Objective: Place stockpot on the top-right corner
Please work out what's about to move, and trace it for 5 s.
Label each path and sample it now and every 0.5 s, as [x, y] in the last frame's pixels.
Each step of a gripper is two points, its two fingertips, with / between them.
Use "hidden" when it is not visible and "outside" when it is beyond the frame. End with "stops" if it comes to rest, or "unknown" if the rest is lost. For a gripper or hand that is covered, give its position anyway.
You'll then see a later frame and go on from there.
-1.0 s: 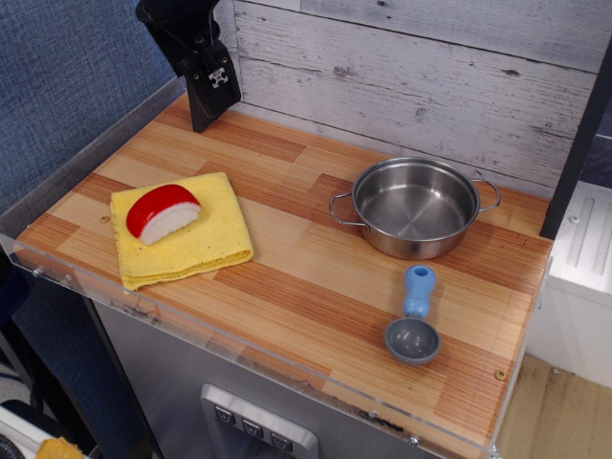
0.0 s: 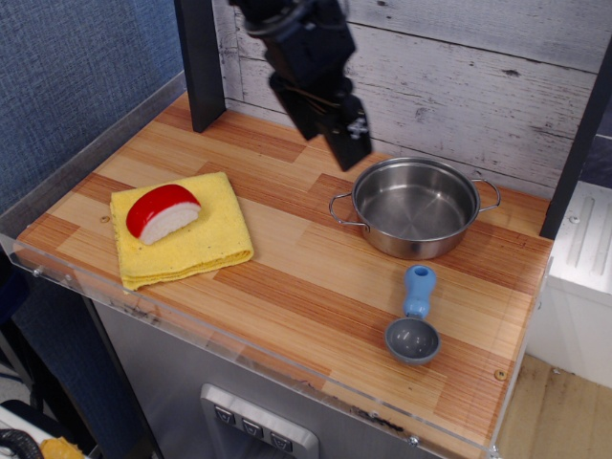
steel stockpot: [415, 208] [415, 208] [415, 208] [415, 208] [415, 208] [423, 213] [435, 221] [441, 225] [445, 213] [389, 154] [300, 138]
black robot gripper: [308, 138]/[346, 169] [328, 144]/[378, 178] [342, 145]/[400, 180] [337, 155]/[391, 189] [336, 175]/[387, 208] [350, 190]/[385, 213] [370, 205]/[379, 212] [379, 200]/[387, 207] [392, 175]/[402, 182] [341, 118]/[350, 125] [255, 101]/[263, 107]

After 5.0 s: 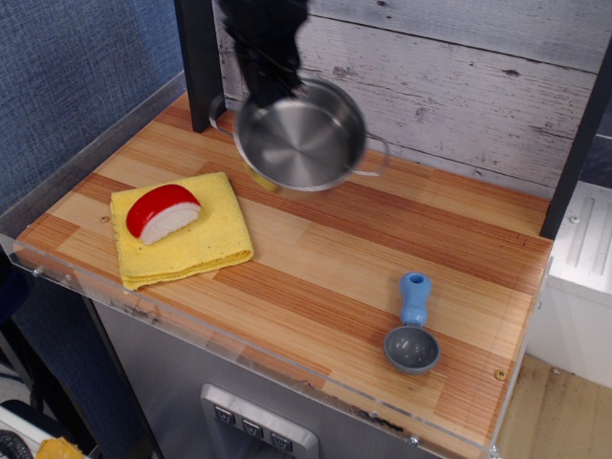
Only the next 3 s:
steel stockpot: [300, 138] [242, 135] [219, 145] [214, 150] [210, 155] stops
black robot gripper: [255, 101]/[263, 107] [196, 105]/[203, 110] [172, 120]/[180, 125] [166, 134]/[173, 140] [162, 148]/[169, 154] [160, 160]/[176, 167] [142, 150]/[189, 166]

